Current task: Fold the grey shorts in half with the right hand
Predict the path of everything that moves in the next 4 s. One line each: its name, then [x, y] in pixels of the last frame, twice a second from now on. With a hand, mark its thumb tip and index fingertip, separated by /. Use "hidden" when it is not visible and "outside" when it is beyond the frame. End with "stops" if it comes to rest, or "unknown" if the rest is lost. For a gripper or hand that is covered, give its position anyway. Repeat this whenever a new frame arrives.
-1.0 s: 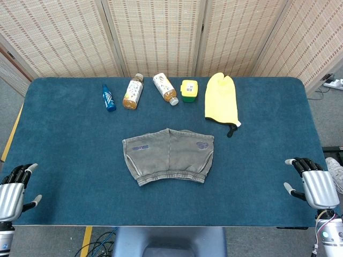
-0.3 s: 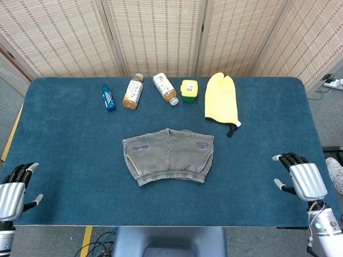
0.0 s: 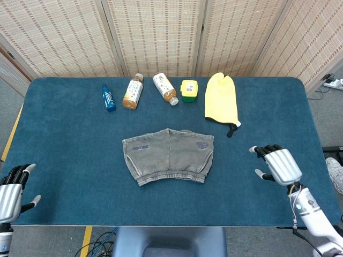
grey shorts: [169, 156] [169, 156] [169, 156] [168, 155] [173, 157] [199, 162] [194, 162] [186, 162] [182, 162]
left robot hand: [40, 197]/[35, 165] [35, 196]/[29, 164] [38, 194]/[32, 162] [36, 194]/[30, 162] [37, 193]/[31, 162] [39, 192]/[33, 161] [35, 194]/[29, 162] [32, 195]/[26, 163] [32, 195]/[25, 164]
right robot hand: [256, 171]/[250, 150] [228, 166]/[219, 150] [215, 165]/[205, 150] [211, 163]/[201, 152] [216, 164]/[207, 154] [243, 167]/[234, 157] [215, 164]/[206, 155] [185, 168]/[177, 160] [171, 172]/[164, 165]

